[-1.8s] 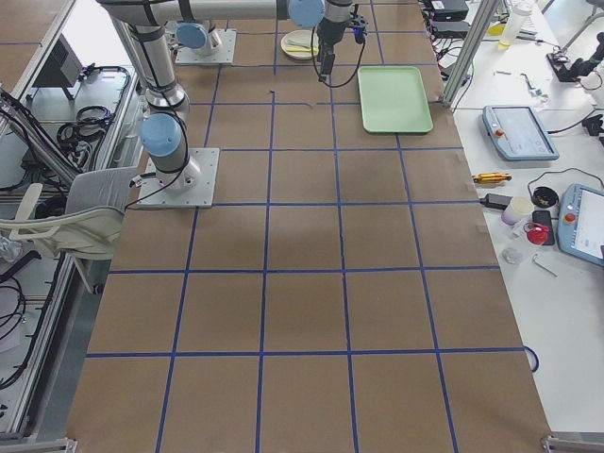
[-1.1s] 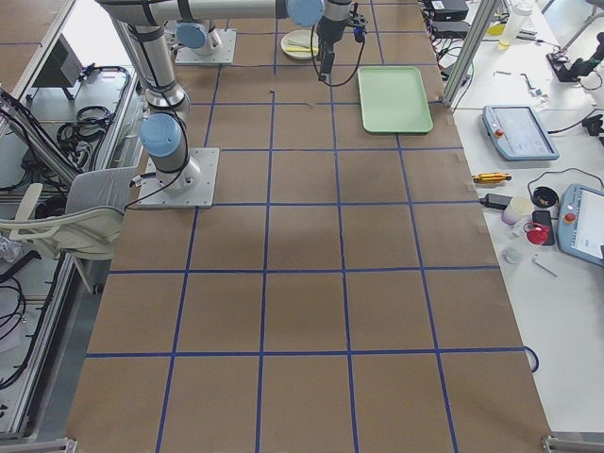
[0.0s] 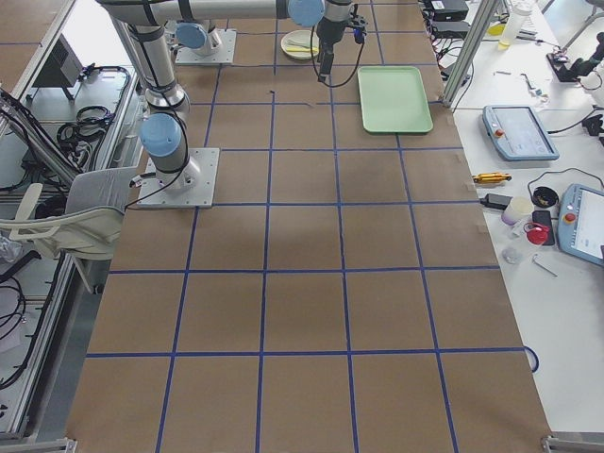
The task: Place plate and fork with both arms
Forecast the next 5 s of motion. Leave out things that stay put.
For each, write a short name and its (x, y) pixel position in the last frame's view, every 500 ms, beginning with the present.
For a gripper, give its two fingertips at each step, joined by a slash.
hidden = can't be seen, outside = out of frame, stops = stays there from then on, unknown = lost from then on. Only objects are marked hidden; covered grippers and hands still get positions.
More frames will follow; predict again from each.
white round plate: (301, 44) (301, 44) (301, 44) (301, 44) (301, 44) (301, 44) (301, 44) (300, 44) (301, 44) (316, 45) (331, 45)
yellow plastic fork: (302, 48) (302, 48) (302, 48) (302, 48) (302, 48) (302, 48) (302, 48) (300, 48) (301, 49) (317, 50) (332, 51)
pale green spoon: (301, 42) (301, 42) (301, 42) (301, 42) (301, 42) (301, 42) (301, 42) (300, 43) (300, 44) (315, 44) (330, 45)
robot's left gripper: outside outside/(313, 2) outside/(313, 0) outside outside/(307, 8) (308, 15)/(302, 22) (304, 24)/(299, 29) (301, 30)/(300, 31) (305, 27)/(305, 27) (311, 26)/(311, 26) (324, 28)/(324, 28)

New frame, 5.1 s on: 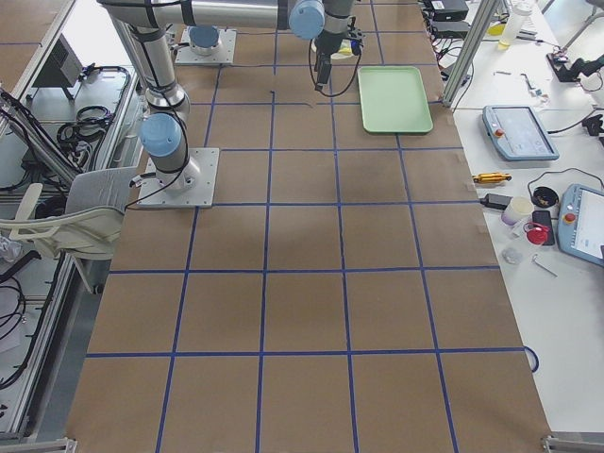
white round plate: (335, 45) (364, 61) (379, 75) (392, 90) (392, 95) stops
yellow plastic fork: (336, 51) (364, 66) (379, 81) (392, 96) (391, 100) stops
pale green spoon: (333, 45) (361, 61) (375, 75) (387, 90) (387, 95) stops
robot's left gripper: (329, 30)/(329, 30) (355, 47)/(355, 47) (371, 67)/(372, 67) (378, 76)/(379, 76) (377, 83)/(378, 83) (375, 72)/(384, 78) (360, 45)/(366, 56) (332, 10)/(333, 25) outside/(314, 3) outside outside/(309, 0)
robot's right gripper: (317, 72)/(317, 90) (316, 72)/(317, 90) (315, 72)/(316, 90) (315, 71)/(315, 89) (315, 71)/(316, 89) (316, 70)/(316, 88) (318, 68)/(318, 87) (326, 71)/(326, 89) (340, 75)/(341, 92) (353, 80)/(354, 97) (378, 78)/(380, 96)

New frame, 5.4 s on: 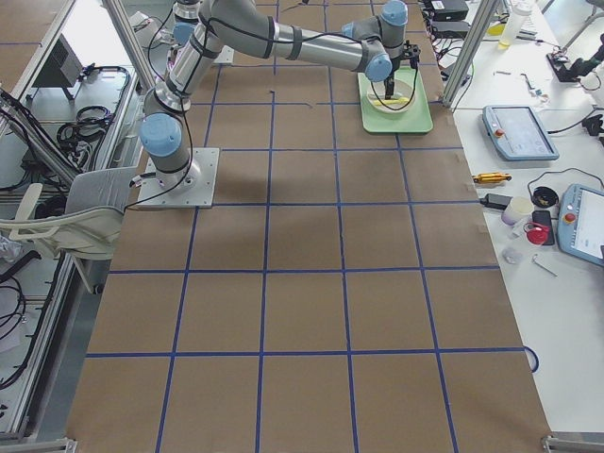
yellow plastic fork: (391, 101) (391, 101) (391, 101) (391, 101) (391, 101) (391, 101) (391, 101) (392, 95) (394, 89) (400, 94) (400, 101)
robot's right gripper: (386, 82)/(387, 98) (388, 84)/(390, 98) (388, 90)/(391, 103) (386, 92)/(389, 104) (383, 93)/(386, 105) (381, 96)/(384, 105) (380, 97)/(383, 107) (380, 101)/(381, 104) (380, 93)/(380, 95) (387, 93)/(387, 95) (388, 110)/(389, 113)

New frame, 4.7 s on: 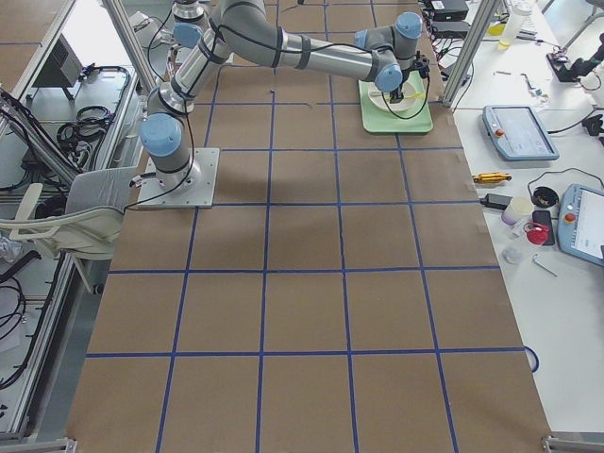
yellow plastic fork: (402, 96) (398, 105) (395, 113) (395, 119) stops
robot's left gripper: outside/(300, 1) outside/(300, 2) outside/(298, 4) outside/(297, 4) outside/(299, 2) outside/(306, 2) outside/(314, 2) outside/(320, 1) outside outside/(324, 2) outside/(324, 5)
robot's right gripper: (391, 101)/(391, 104) (383, 113)/(383, 115) (383, 115)/(383, 118) (383, 107)/(385, 122) (368, 87)/(371, 105) (349, 70)/(353, 86) (331, 55)/(335, 71) (322, 49)/(326, 68) (319, 62)/(322, 73) (321, 54)/(327, 73) (326, 49)/(332, 67)

